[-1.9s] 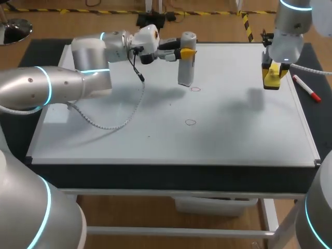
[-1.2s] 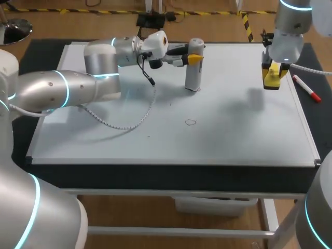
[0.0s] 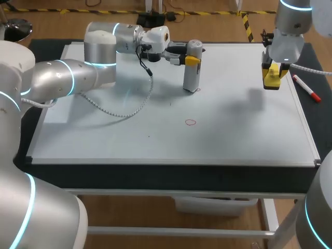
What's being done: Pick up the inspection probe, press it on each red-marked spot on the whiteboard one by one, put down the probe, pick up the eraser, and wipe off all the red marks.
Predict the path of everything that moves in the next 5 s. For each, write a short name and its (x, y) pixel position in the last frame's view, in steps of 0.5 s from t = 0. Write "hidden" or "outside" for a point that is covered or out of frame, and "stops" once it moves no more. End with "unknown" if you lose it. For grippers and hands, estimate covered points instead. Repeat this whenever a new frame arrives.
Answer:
grey inspection probe: (193, 66) (192, 64) (185, 54) (155, 47) (129, 48) (117, 51) (116, 52) stops
yellow whiteboard eraser: (271, 76) (271, 76) (271, 76) (271, 76) (271, 76) (264, 78) (244, 84) (219, 90) (201, 91) (192, 90) (192, 89)
robot's left gripper: (200, 54) (200, 52) (190, 41) (158, 34) (130, 34) (119, 39) stops
robot's right gripper: (273, 76) (273, 76) (273, 76) (273, 76) (273, 76) (272, 76) (240, 86) (216, 93) (202, 90) (193, 90) (193, 88)

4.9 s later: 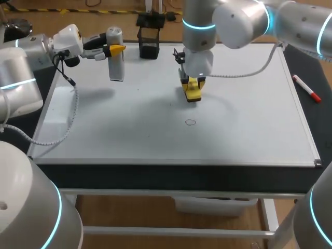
grey inspection probe: (116, 54) (116, 54) (116, 54) (116, 54) (116, 54) (116, 54) (116, 54) (117, 55) (119, 57) (119, 67) (117, 71)
yellow whiteboard eraser: (192, 89) (192, 90) (197, 87) (211, 84) (228, 76) (246, 67) (253, 64) (254, 63) (254, 63) (254, 63) (241, 77)
robot's left gripper: (119, 40) (119, 40) (119, 40) (119, 40) (119, 40) (119, 40) (119, 40) (119, 40) (122, 44) (122, 54) (120, 56)
robot's right gripper: (193, 88) (192, 89) (198, 86) (213, 83) (235, 69) (253, 63) (256, 63) (256, 63) (256, 63) (256, 63) (243, 78)

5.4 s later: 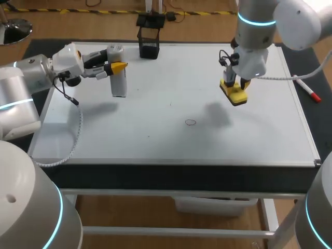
grey inspection probe: (117, 71) (134, 76) (148, 80) (164, 84) (182, 89) (190, 93) (191, 96) (192, 98) (192, 99) (193, 99) (181, 92)
robot's left gripper: (120, 56) (138, 63) (153, 65) (170, 69) (189, 75) (196, 78) (196, 82) (198, 84) (199, 85) (200, 85) (195, 77)

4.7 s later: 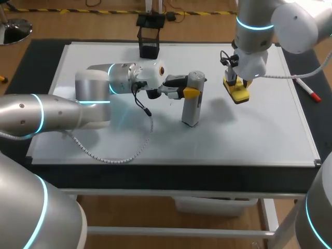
grey inspection probe: (193, 99) (173, 87) (152, 75) (132, 63) (126, 63) (121, 63) stops
yellow whiteboard eraser: (236, 90) (236, 90) (236, 90) (236, 90) (234, 92) (232, 94) (207, 112) (192, 117) (188, 120) (193, 118) (203, 116)
robot's left gripper: (200, 84) (186, 69) (157, 56) (136, 48) (127, 48) (124, 48) stops
robot's right gripper: (239, 88) (239, 88) (239, 88) (239, 88) (239, 88) (234, 93) (209, 111) (192, 117) (187, 120) (193, 118) (206, 115)

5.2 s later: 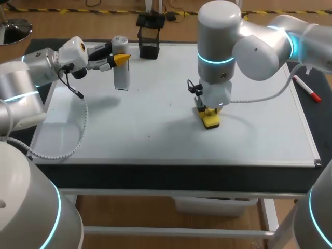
yellow whiteboard eraser: (208, 115) (217, 101) (223, 96) (221, 88) (214, 74) (209, 69) stops
robot's right gripper: (210, 114) (219, 99) (226, 95) (222, 83) (217, 72) (210, 64) (210, 68) (210, 66) (226, 55) (240, 38) (245, 28)

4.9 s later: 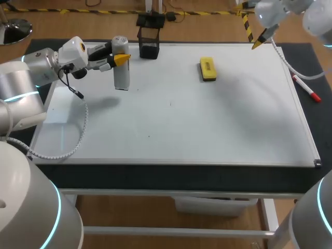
grey inspection probe: (121, 63) (120, 61) (119, 39) (124, 22) (132, 10) (139, 6) (143, 10) (147, 14) (149, 18) (150, 23) (150, 25)
robot's left gripper: (124, 48) (123, 46) (122, 24) (127, 5) outside outside outside outside (151, 1) (153, 7) (154, 12)

